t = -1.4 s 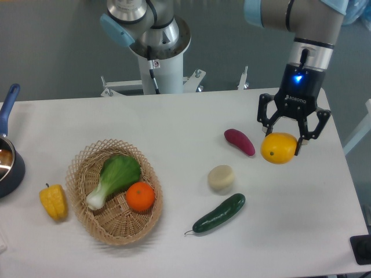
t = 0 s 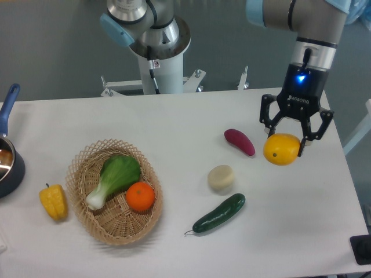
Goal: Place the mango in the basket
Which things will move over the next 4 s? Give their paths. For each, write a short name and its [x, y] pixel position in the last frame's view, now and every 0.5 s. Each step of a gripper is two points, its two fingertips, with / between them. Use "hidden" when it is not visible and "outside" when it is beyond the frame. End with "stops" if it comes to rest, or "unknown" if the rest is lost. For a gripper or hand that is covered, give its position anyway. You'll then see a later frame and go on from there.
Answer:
yellow mango: [282, 149] [238, 169] [199, 183] [164, 194] [129, 204] [115, 212] [112, 218] [111, 222] [114, 220]
gripper: [293, 153]/[275, 148] [250, 174]/[233, 167] [197, 192]/[184, 184] [151, 200]/[138, 191] [136, 205]/[123, 197] [123, 217]/[110, 210] [120, 221]/[106, 213] [132, 225]/[102, 210] [151, 228]/[119, 214]

